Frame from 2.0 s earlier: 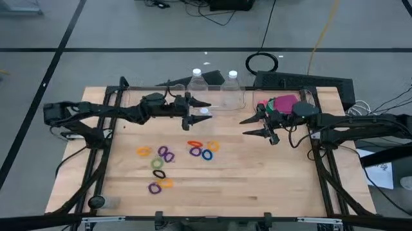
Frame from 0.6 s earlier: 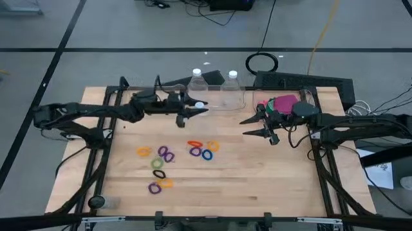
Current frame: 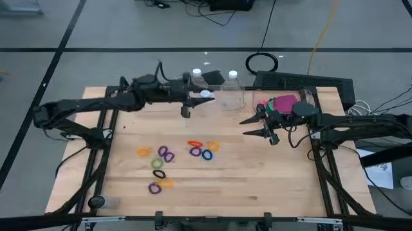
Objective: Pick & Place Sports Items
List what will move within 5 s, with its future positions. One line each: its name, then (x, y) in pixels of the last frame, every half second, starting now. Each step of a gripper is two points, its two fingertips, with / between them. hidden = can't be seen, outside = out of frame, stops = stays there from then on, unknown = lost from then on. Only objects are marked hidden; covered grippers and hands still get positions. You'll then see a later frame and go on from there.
clear plastic bottle with white cap: (205, 108) (205, 97) (210, 97) (212, 100) (212, 101) (213, 102) (213, 103) (214, 104) stops
clear plastic bottle with white cap: (198, 88) (198, 88) (198, 88) (202, 88) (204, 88) (206, 88) (207, 88) (212, 88) (220, 89) stops
clear plastic bottle with white cap: (231, 90) (231, 90) (231, 91) (231, 93) (232, 94) (231, 95) (231, 96) (232, 96) (235, 97) stops
left gripper: (214, 91)/(215, 99) (213, 80)/(214, 87) (217, 81)/(219, 87) (220, 85)/(222, 91) (220, 86)/(222, 92) (221, 88)/(223, 93) (221, 89)/(223, 94) (223, 90)/(224, 97) (224, 91)/(225, 99) (220, 82)/(221, 96) (214, 79)/(216, 93)

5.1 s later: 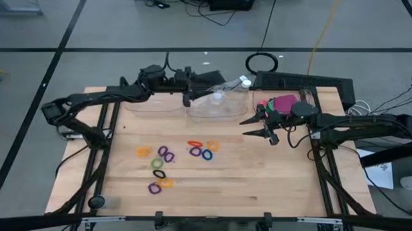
red hair tie: (195, 144) (195, 144) (195, 144) (195, 144) hidden hidden hidden hidden hidden hidden (185, 142)
purple hair tie: (196, 151) (196, 151) (196, 151) (196, 151) hidden hidden (183, 150) stops
blue hair tie: (207, 155) (207, 155) (207, 155) (207, 155) (207, 155) hidden hidden hidden hidden (185, 157) (185, 158)
left gripper: (212, 78)/(214, 92) (189, 89)/(189, 103) (181, 119)/(181, 131) (181, 144)/(180, 154) (207, 142)/(206, 155) (202, 144)/(200, 154) (197, 145)/(195, 153) (195, 147)/(193, 152) (193, 148)/(192, 152) (194, 148)/(194, 151) (200, 145)/(199, 147)

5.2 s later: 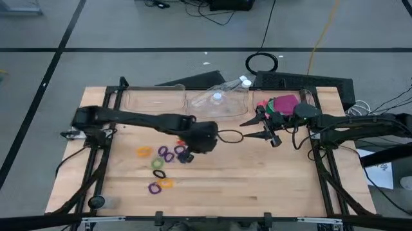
orange hair tie: hidden (184, 133) (165, 110) (158, 102) (158, 104) (159, 107) stops
red hair tie: (185, 142) (185, 142) (185, 142) (185, 142) (185, 142) (185, 142) (185, 142) hidden hidden hidden (174, 117)
left gripper: (202, 143)/(201, 146) (184, 131)/(184, 134) (166, 108)/(166, 110) (161, 101)/(162, 103) (172, 112)/(173, 117) (183, 124)/(184, 132) (192, 134)/(192, 144) (188, 138)/(187, 146) (185, 141)/(185, 146) (187, 135)/(186, 138) (175, 115)/(176, 117)

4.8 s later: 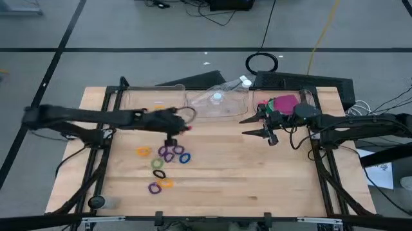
red hair tie: (187, 128) (157, 103) (153, 106) (149, 109) hidden (149, 110) stops
left gripper: (189, 127)/(189, 130) (158, 100)/(160, 103) (154, 100)/(159, 105) (151, 100)/(158, 106) (167, 107)/(172, 114) (183, 133)/(183, 142) (181, 143)/(181, 152) (181, 140)/(181, 148) (180, 136)/(180, 144) (177, 140)/(176, 147) (177, 144)/(176, 148)

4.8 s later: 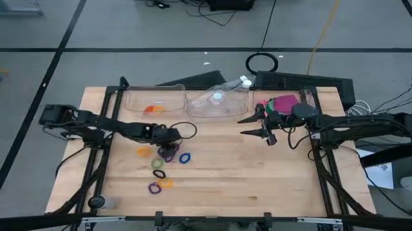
purple hair tie: (174, 148) (177, 148) (186, 131) (164, 112) (146, 99) (149, 105) hidden (151, 110) stops
left gripper: (177, 142)/(176, 149) (176, 145)/(176, 148) (185, 128)/(185, 130) (162, 110)/(162, 112) (143, 97)/(144, 99) (142, 98)/(149, 104) (152, 99)/(163, 108) (173, 117)/(178, 127) (182, 139)/(183, 150) (182, 148)/(181, 158) (182, 152)/(181, 157)

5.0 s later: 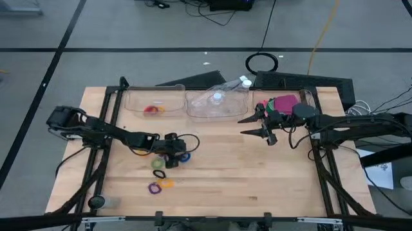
blue hair tie: (185, 157) (184, 155) (179, 141) (174, 127) (162, 110) (153, 99) (161, 100) (165, 100) (167, 101) (166, 103) (165, 104)
left gripper: (182, 152)/(181, 157) (181, 153)/(180, 156) (176, 139)/(176, 141) (171, 124)/(171, 126) (159, 107)/(160, 109) (150, 95)/(151, 98) (157, 97)/(159, 99) (162, 97)/(163, 99) (164, 97)/(167, 100) (162, 96)/(168, 101) (161, 95)/(170, 103)

